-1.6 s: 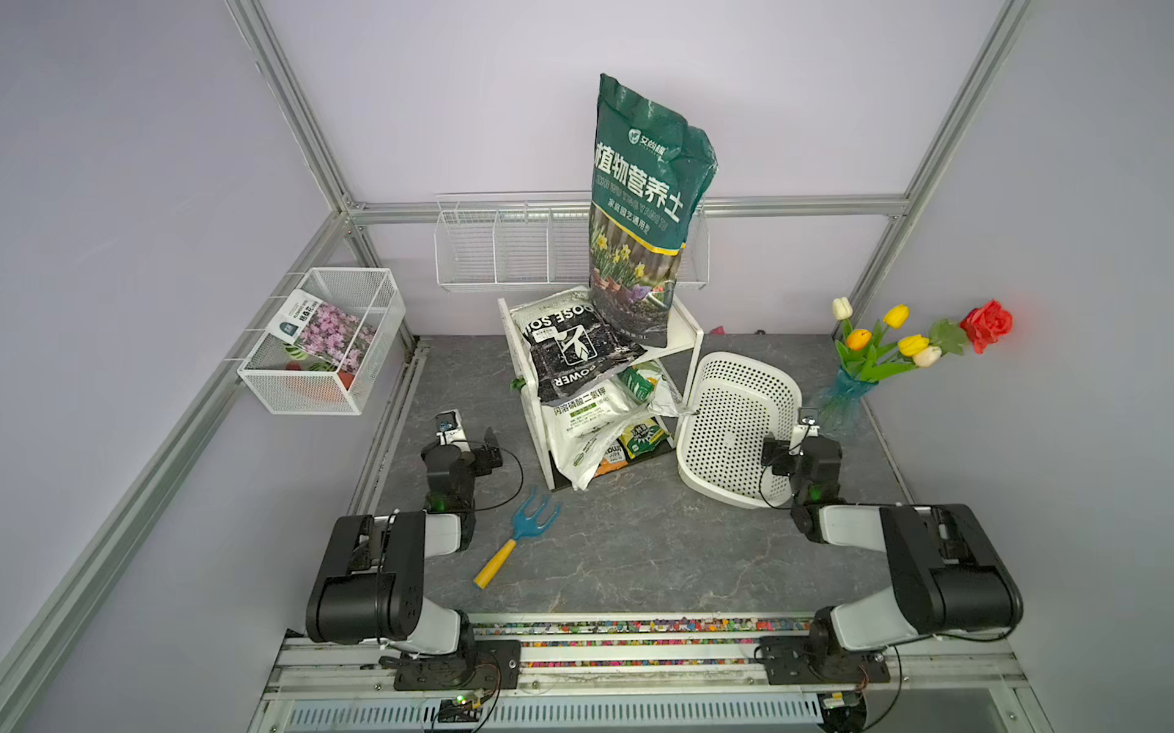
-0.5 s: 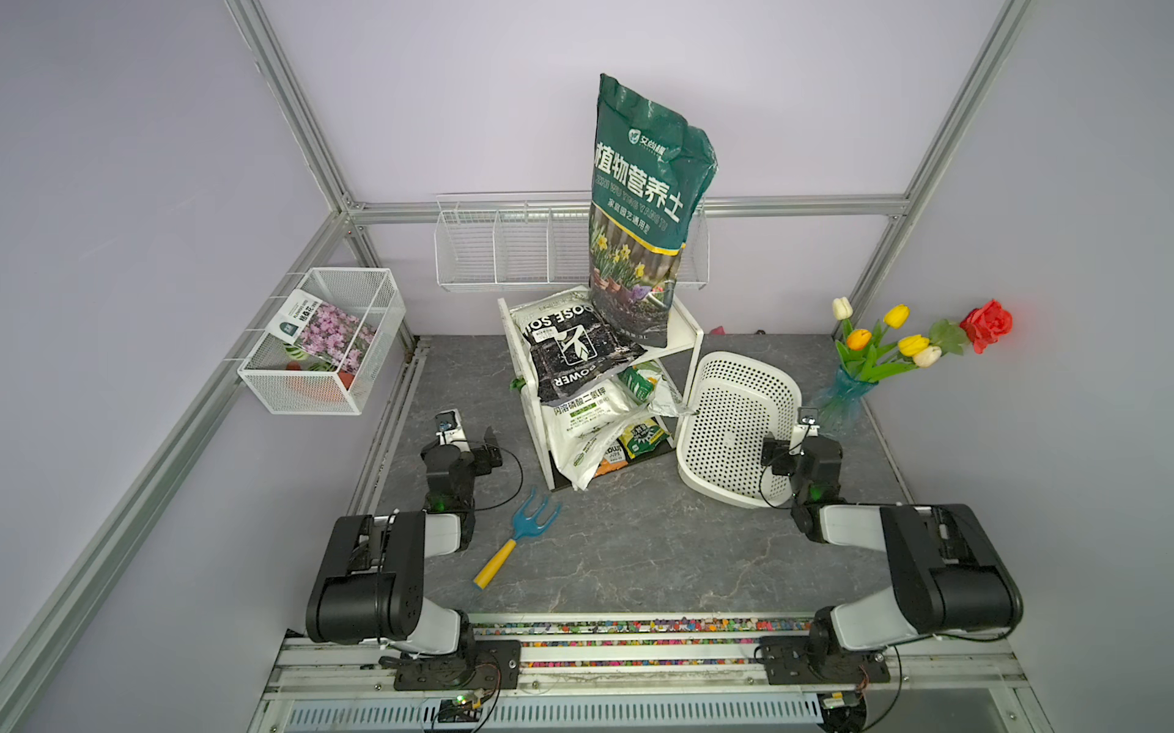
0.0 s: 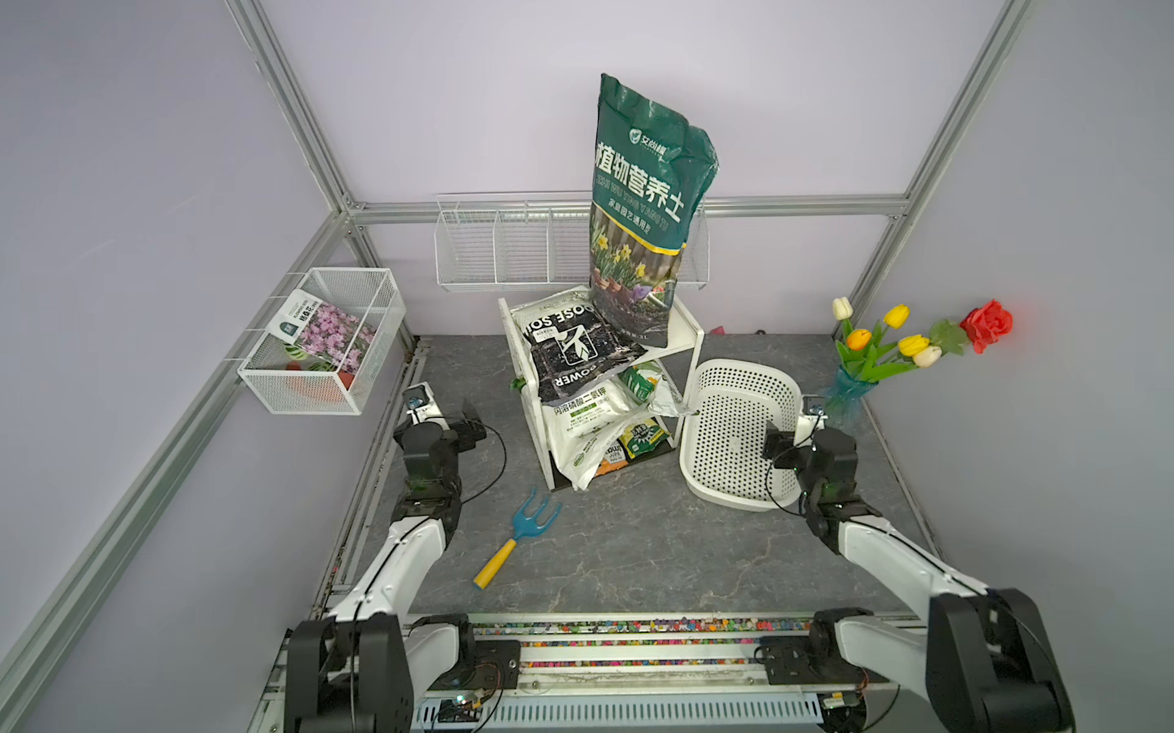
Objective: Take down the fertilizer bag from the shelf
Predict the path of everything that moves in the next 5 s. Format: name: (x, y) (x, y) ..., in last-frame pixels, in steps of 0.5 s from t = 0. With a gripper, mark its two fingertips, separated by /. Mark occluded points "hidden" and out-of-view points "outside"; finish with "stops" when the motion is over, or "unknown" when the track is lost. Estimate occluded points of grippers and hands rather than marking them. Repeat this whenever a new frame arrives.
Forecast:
large green soil bag: (646, 214) (646, 214) (646, 214) (646, 214) (643, 212) (635, 205) (617, 198) stops
white fertilizer bag: (587, 421) (587, 421) (587, 421) (587, 421) (587, 416) (580, 404) (560, 386) stops
small green and white bag: (644, 385) (644, 385) (644, 385) (644, 385) (643, 382) (637, 376) (624, 372) stops
white tiered shelf: (600, 379) (600, 379) (600, 379) (600, 379) (599, 377) (594, 368) (581, 356) stops
black and white soil bag: (574, 346) (574, 346) (574, 346) (574, 346) (573, 343) (564, 331) (547, 314) stops
robot's left gripper: (418, 416)/(468, 401) (466, 439)/(510, 429) (526, 428)/(549, 427) (536, 412)/(554, 412) (535, 409)/(545, 409) (522, 392)/(532, 390) (501, 377)/(511, 374) (460, 402)/(505, 387) (534, 391)/(581, 387) (547, 407)/(592, 402) (541, 416)/(588, 413)
robot's right gripper: (768, 421)/(811, 422) (740, 420)/(780, 416) (701, 432)/(729, 424) (694, 414)/(716, 407) (681, 382)/(699, 377) (666, 369)/(671, 367) (646, 373)/(656, 368) (681, 379)/(708, 372) (679, 327)/(710, 319) (634, 273)/(667, 262) (616, 221)/(649, 213)

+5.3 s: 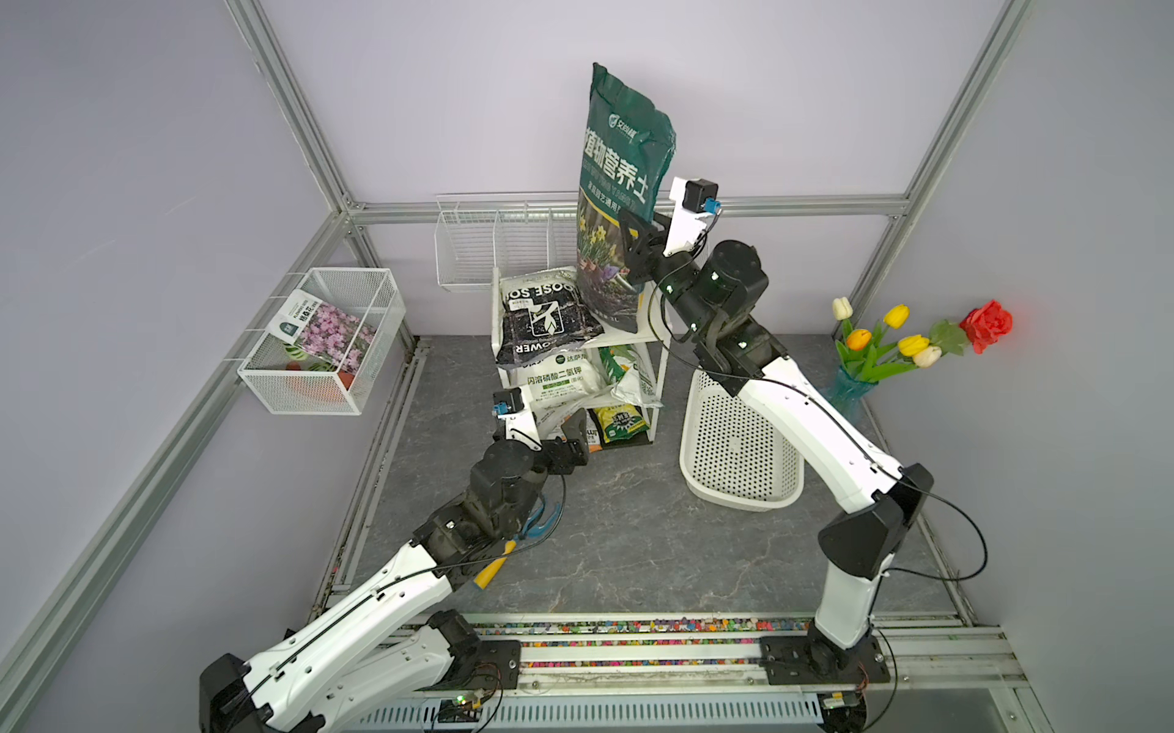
large green soil bag: (620, 200) (614, 200) (653, 205) (729, 255) (771, 323) (799, 376) (783, 363) (766, 350) (745, 353) (733, 351) (735, 366)
white perforated basket: (741, 434) (741, 434) (741, 434) (741, 434) (741, 434) (740, 435) (732, 443) (725, 451) stops
robot's left gripper: (535, 415)/(584, 412) (539, 416)/(588, 415) (555, 417)/(603, 418) (614, 416)/(655, 427) (668, 433)/(693, 443) (728, 442)/(731, 443) (714, 473)/(716, 474) (694, 483)/(696, 485) (678, 485)/(680, 486) (679, 484)/(681, 485) (666, 494)/(668, 495)
robot's right gripper: (622, 210)/(637, 207) (631, 208)/(632, 208) (678, 214)/(679, 213) (768, 284)/(770, 283) (808, 342)/(809, 342) (805, 358)/(806, 358) (787, 337)/(787, 337) (782, 332)/(783, 332) (756, 343)/(757, 343) (738, 340)/(738, 340) (754, 355)/(755, 355)

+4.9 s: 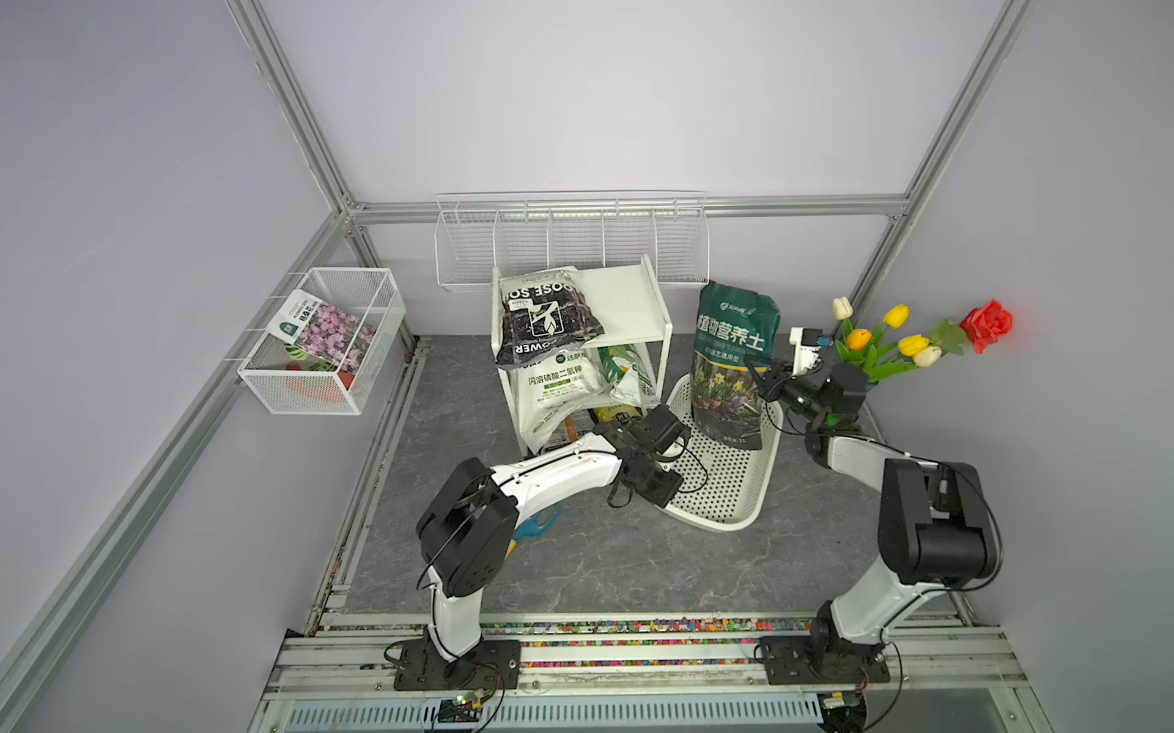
large green soil bag: (732, 365) (745, 369) (751, 376) (748, 382) (747, 382) (748, 384) (746, 395) (743, 399) (742, 393) stops
robot's left gripper: (667, 495)/(669, 496) (664, 492)/(665, 493) (674, 476)/(675, 477) (682, 468)/(684, 469) (701, 477)/(703, 478) (696, 513)/(699, 514) (670, 515)/(672, 517) (658, 513)/(660, 515) stops
robot's right gripper: (746, 356)/(747, 356) (759, 356)/(773, 356) (767, 388)/(804, 397) (769, 423)/(805, 433) (793, 357)/(830, 358) (792, 340)/(831, 341) (750, 354)/(781, 349) (753, 362)/(755, 362) (742, 356)/(743, 355) (760, 339)/(760, 338) (759, 335)/(760, 335)

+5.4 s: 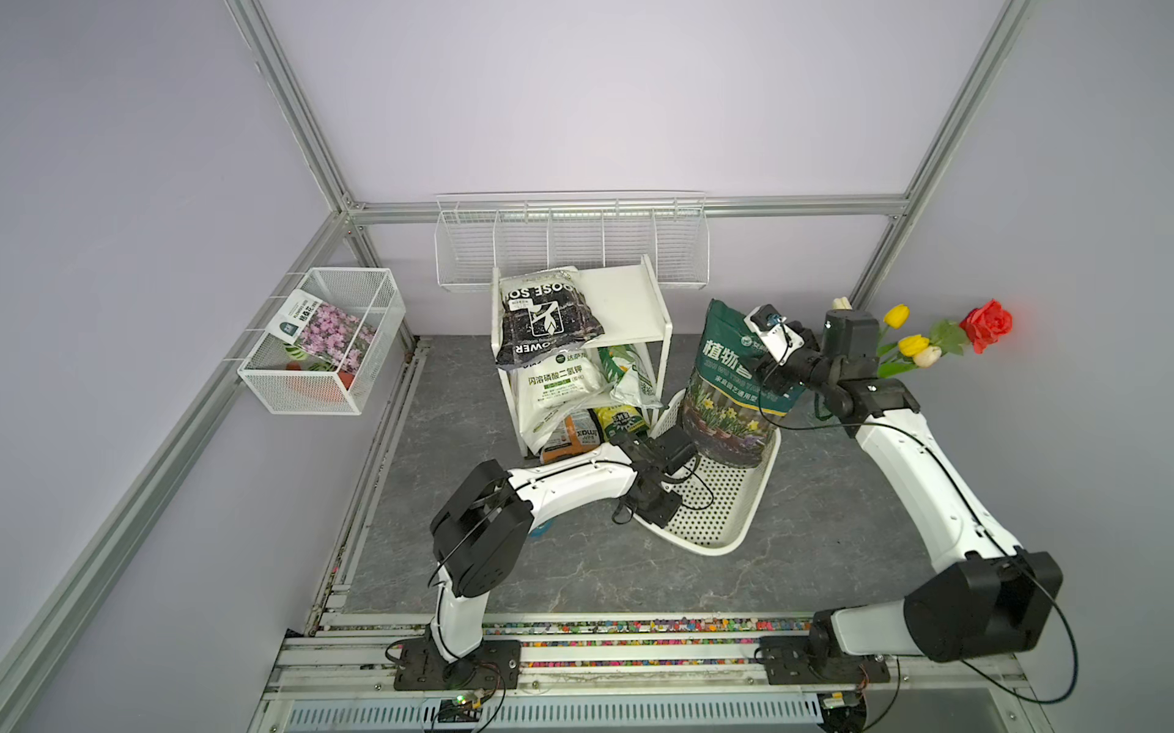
robot's left gripper: (658, 516)/(660, 517) (657, 515)/(659, 517) (678, 480)/(688, 487) (659, 460)/(675, 470) (564, 492)/(581, 496) (532, 474)/(548, 472) (526, 463)/(542, 461) (518, 461)/(535, 458) (505, 464)/(522, 460) stops
robot's right gripper: (739, 359)/(766, 334) (743, 348)/(785, 318) (760, 319)/(808, 296) (712, 391)/(753, 374) (614, 430)/(652, 418) (571, 390)/(611, 379) (558, 411)/(591, 418) (554, 397)/(570, 408) (555, 396)/(556, 396) (551, 408)/(552, 408) (562, 418)/(563, 417)

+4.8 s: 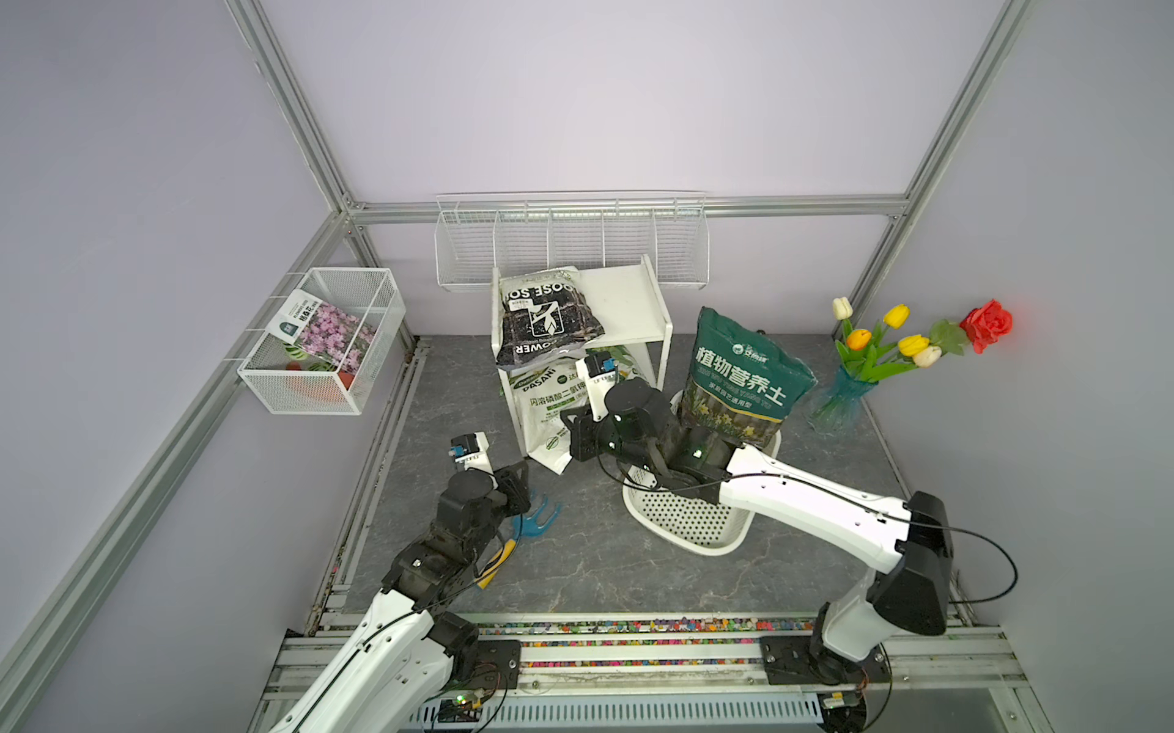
white fertilizer bag: (556, 407) (557, 408) (556, 407) (556, 409) (556, 439) (579, 472) (623, 470) (678, 456) (712, 450) (717, 442) (718, 438)
robot's left gripper: (510, 469)/(526, 464) (514, 471)/(529, 466) (517, 471)/(532, 466) (516, 471)/(531, 466) (511, 471)/(525, 466) (516, 473)/(530, 468) (542, 459)/(557, 456) (559, 455)/(577, 453) (579, 462)/(598, 462) (597, 461)/(615, 461) (597, 461)/(615, 462)
robot's right gripper: (559, 414)/(560, 414) (561, 417)/(563, 417) (552, 405)/(553, 404) (549, 407)/(550, 406) (538, 422)/(539, 421) (578, 441)/(579, 440) (629, 431)/(630, 430) (698, 415)/(699, 415) (717, 417)/(718, 417) (727, 397)/(728, 397) (740, 390)/(741, 390)

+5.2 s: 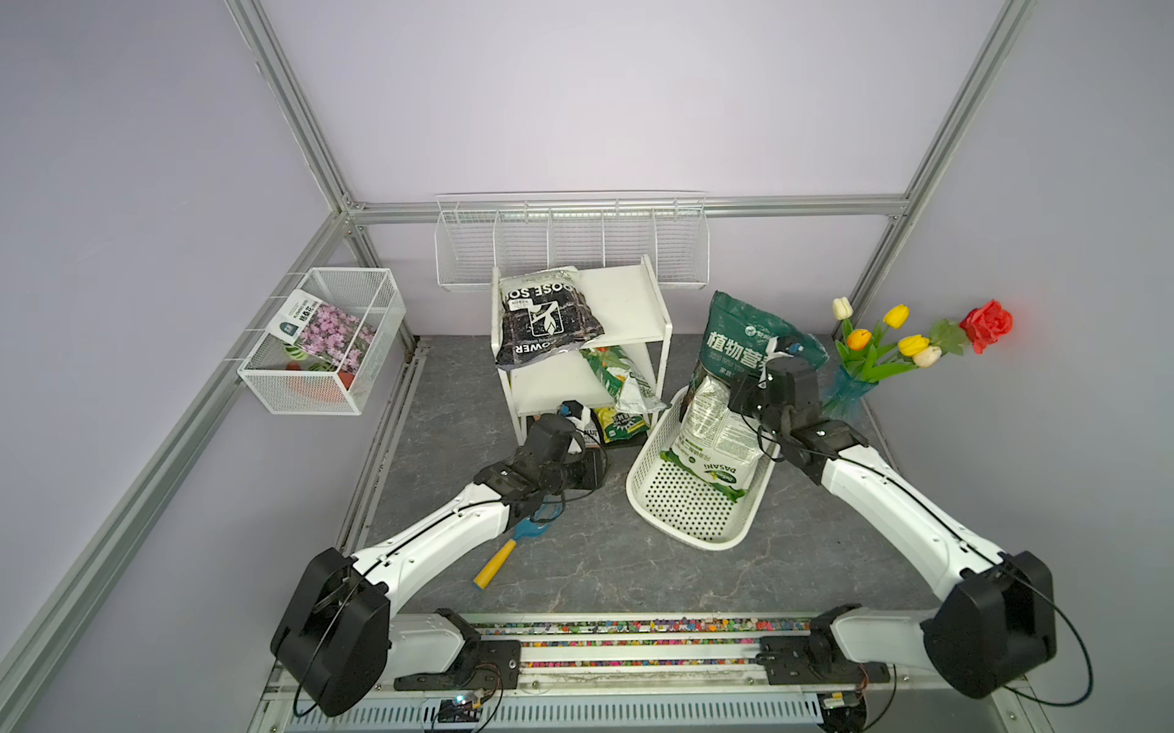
small green and white bag: (620, 377) (620, 377) (620, 377) (620, 377) (620, 377) (619, 378) (617, 379) (620, 380) (645, 385) (668, 406) (693, 423)
robot's left gripper: (596, 461)/(615, 462) (595, 461)/(614, 462) (588, 461)/(608, 460) (570, 447)/(592, 444) (545, 462)/(570, 457) (543, 461)/(569, 456) (542, 466)/(568, 461) (542, 466)/(568, 461) (542, 467)/(568, 462) (550, 464)/(576, 459) (558, 462)/(584, 458)
robot's right gripper: (732, 377)/(747, 382) (719, 357)/(758, 372) (715, 354)/(750, 361) (668, 399)/(690, 413) (640, 403)/(653, 424) (630, 389)/(640, 409) (633, 392)/(633, 393) (632, 386)/(632, 387) (640, 371)/(641, 372) (670, 388)/(671, 388) (684, 425)/(685, 425)

